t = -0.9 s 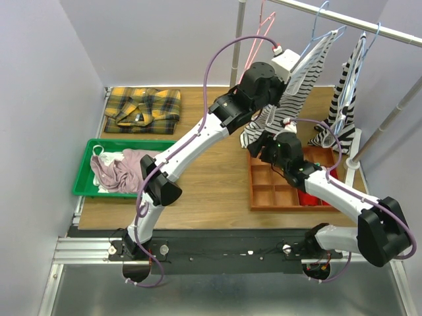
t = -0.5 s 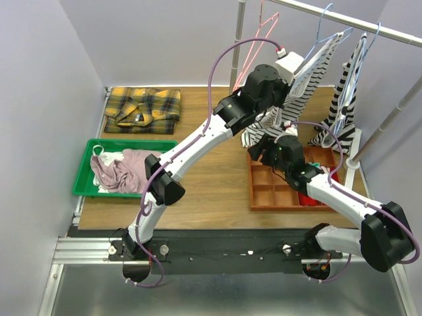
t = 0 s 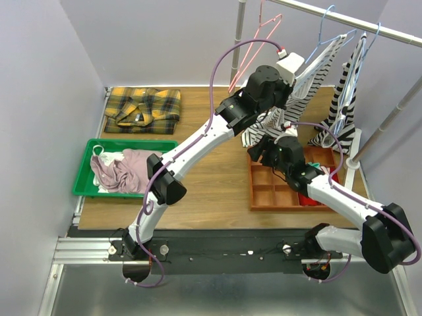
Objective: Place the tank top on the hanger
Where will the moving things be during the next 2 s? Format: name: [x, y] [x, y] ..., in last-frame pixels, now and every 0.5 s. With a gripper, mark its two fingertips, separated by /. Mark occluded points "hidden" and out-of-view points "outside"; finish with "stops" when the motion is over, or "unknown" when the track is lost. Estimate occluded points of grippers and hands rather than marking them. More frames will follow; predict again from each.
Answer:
light blue wire hanger: [318, 57] [313, 60] [310, 63] stops
robot's left gripper: [291, 89]/[291, 89] [292, 84]/[295, 85] [288, 76]/[300, 83] [262, 75]/[286, 88] [201, 150]/[223, 153]
robot's right gripper: [249, 150]/[262, 153] [249, 150]/[262, 153] [249, 151]/[262, 154] [250, 151]/[268, 154] [255, 156]/[273, 159]

